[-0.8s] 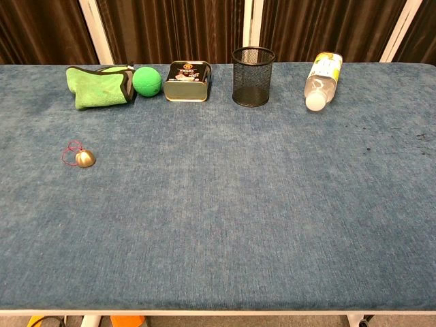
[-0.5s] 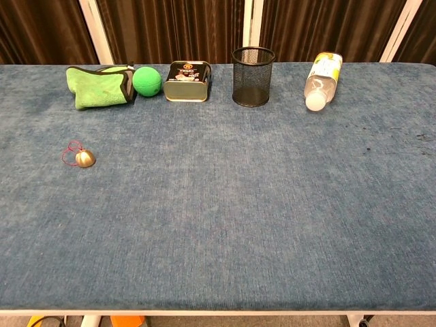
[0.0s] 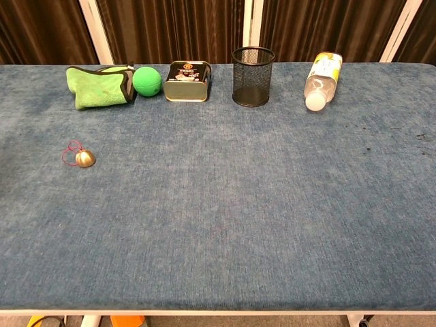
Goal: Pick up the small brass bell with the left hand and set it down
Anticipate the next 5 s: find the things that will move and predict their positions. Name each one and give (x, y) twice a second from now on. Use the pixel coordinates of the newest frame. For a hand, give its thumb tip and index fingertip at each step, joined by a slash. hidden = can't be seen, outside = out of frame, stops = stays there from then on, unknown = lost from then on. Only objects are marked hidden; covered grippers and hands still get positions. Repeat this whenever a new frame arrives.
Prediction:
small brass bell with red string: (85, 159) (85, 159) (85, 159) (85, 159) (85, 159) (86, 158) (86, 158) (86, 158) (87, 148) (93, 123) (89, 120)
left robot hand: outside (31, 161)/(63, 97) (57, 172)/(82, 127) (73, 166)/(88, 136) (79, 161)/(87, 144) (81, 159)/(85, 146) (82, 156)/(83, 148) (83, 152)/(82, 147) (83, 143)/(81, 138) (85, 116)/(84, 111) (82, 114)/(81, 110)

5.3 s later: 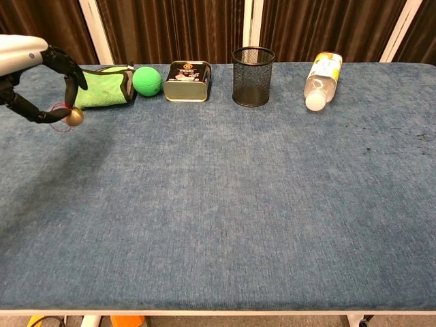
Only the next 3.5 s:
small brass bell with red string: (73, 117) (74, 122) (87, 114) (85, 99) (84, 99) (71, 122) (68, 152) (65, 157)
left robot hand: (71, 112)/(69, 108) (68, 115)/(65, 111) (79, 105)/(77, 100) (76, 90)/(75, 87) (78, 91)/(76, 85) (66, 115)/(64, 111) (64, 147)/(62, 142) (62, 152)/(60, 147)

